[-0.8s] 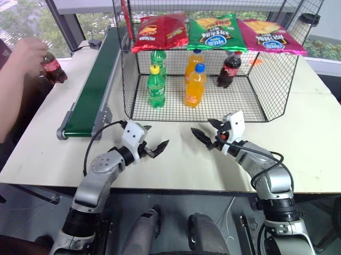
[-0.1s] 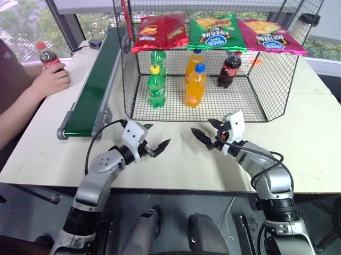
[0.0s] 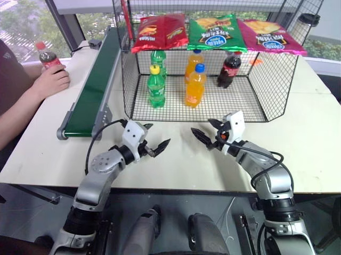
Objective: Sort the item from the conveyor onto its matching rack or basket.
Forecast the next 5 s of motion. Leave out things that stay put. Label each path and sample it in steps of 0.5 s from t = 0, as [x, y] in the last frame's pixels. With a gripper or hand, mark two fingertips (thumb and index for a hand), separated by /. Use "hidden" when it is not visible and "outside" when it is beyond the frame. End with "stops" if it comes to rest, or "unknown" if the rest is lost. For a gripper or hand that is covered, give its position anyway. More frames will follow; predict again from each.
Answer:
cola bottle with red cap: [52, 63] [52, 60] [86, 40] [106, 31] [101, 41] [95, 54] [87, 71] [79, 89] [92, 95] [129, 96] [162, 103]
left gripper: [153, 124]/[170, 139] [153, 122]/[170, 136] [153, 121]/[170, 136] [151, 121]/[169, 136] [118, 109]/[142, 114] [82, 102]/[111, 102] [70, 100]/[99, 100] [71, 99]/[97, 99] [90, 100]/[113, 101] [128, 102]/[147, 108] [162, 110]/[178, 119]
right gripper: [191, 127]/[207, 119] [191, 128]/[208, 120] [191, 128]/[208, 120] [191, 128]/[207, 120] [184, 126]/[200, 113] [174, 135]/[187, 116] [171, 143]/[182, 121] [173, 144]/[184, 123] [175, 140]/[187, 119] [178, 130]/[191, 110] [181, 123]/[194, 104]
hand on the left: [47, 68]/[66, 66] [46, 65]/[64, 62] [79, 40]/[95, 39] [49, 41]/[63, 47] outside outside outside outside outside outside outside
hand on the right: outside outside outside [21, 99]/[34, 117] [15, 105]/[32, 120] [11, 110]/[30, 123] [5, 116]/[22, 128] [1, 120]/[15, 134] [1, 120]/[14, 135] stops

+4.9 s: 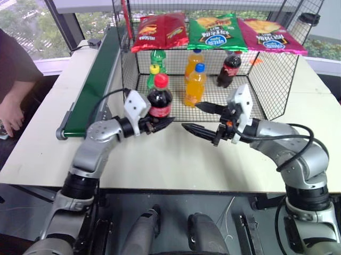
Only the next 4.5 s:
cola bottle with red cap: [160, 101] [173, 108] [185, 114] [196, 120] [211, 109] [227, 98] [237, 92] stops
left gripper: [159, 108]/[175, 117] [173, 114]/[187, 125] [187, 120]/[199, 132] [198, 124]/[208, 138] [187, 115]/[201, 129] [176, 105]/[193, 121] [171, 101]/[190, 117] [175, 105]/[194, 122] stops
right gripper: [181, 124]/[194, 105] [182, 118]/[193, 101] [183, 111]/[191, 98] [184, 105]/[190, 95] [203, 93]/[211, 85] [221, 80]/[232, 75] [232, 72]/[245, 68] [230, 70]/[249, 64] [231, 77]/[255, 70] [238, 92]/[260, 84]
hand on the right: [1, 123]/[12, 137] [1, 123]/[12, 136] [1, 122]/[13, 136] [1, 122]/[13, 137] [1, 122]/[14, 137] [1, 123]/[14, 137] [1, 122]/[14, 137] [2, 121]/[15, 136] [7, 114]/[23, 129] [17, 104]/[32, 115]

